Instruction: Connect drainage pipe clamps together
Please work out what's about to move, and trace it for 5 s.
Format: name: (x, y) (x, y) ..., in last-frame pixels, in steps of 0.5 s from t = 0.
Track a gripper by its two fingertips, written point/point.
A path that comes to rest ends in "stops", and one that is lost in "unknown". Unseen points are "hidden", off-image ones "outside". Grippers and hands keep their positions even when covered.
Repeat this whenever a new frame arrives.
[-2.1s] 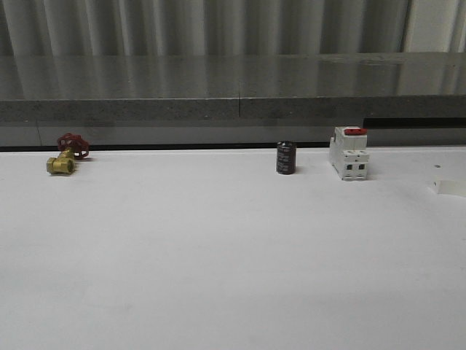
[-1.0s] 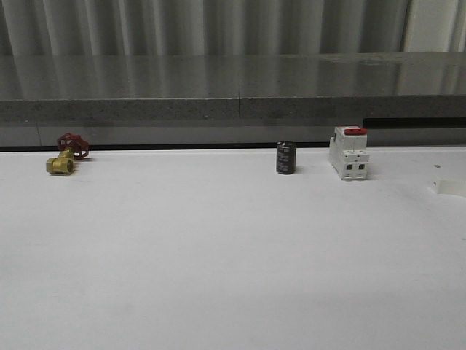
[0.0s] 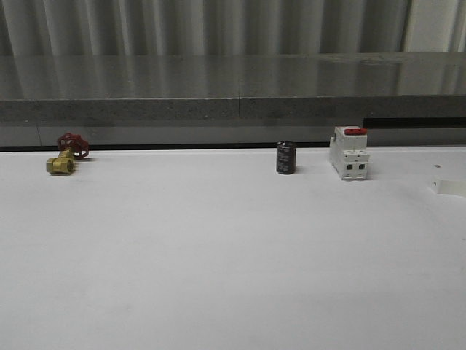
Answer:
white half-ring pipe clamp: hidden hidden hidden hidden hidden hidden (110, 148) (146, 198) (159, 232) (161, 236) (161, 236)
robot's left gripper: outside outside outside outside outside outside (56, 157)/(71, 156) (116, 218)/(131, 217) (109, 235)/(148, 233) (119, 145)/(132, 146) outside

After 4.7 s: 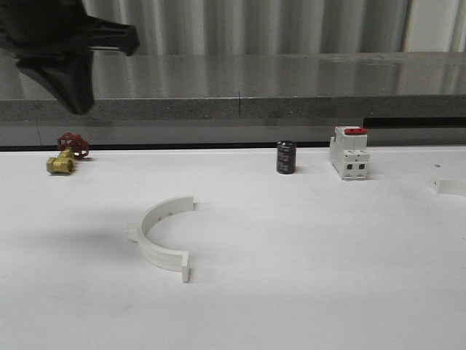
white half-ring pipe clamp: (451, 185) (451, 185) (451, 185) (451, 185) (451, 185) (451, 185) (451, 185) (451, 185) (451, 185) (453, 158) (390, 154)
robot's left gripper: (80, 112)/(80, 112) outside outside outside outside stops
robot's right gripper: outside outside outside outside outside outside outside outside outside outside (446, 158)/outside

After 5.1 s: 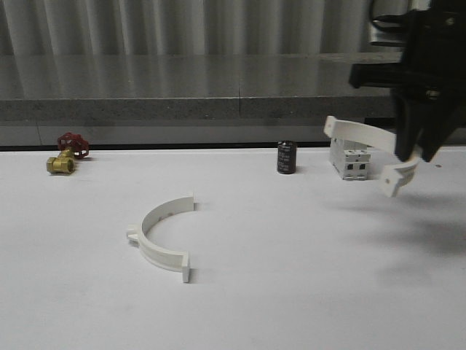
white half-ring pipe clamp: (374, 155) (298, 209) (243, 223) (223, 229) (223, 231) stops
robot's right gripper: (413, 161)/(434, 162) (314, 216)/(334, 217) (251, 222)/(268, 224) (241, 228)/(258, 230) (228, 227)/(269, 232) (269, 168)/(275, 168) (382, 78)/(382, 78) outside outside outside outside

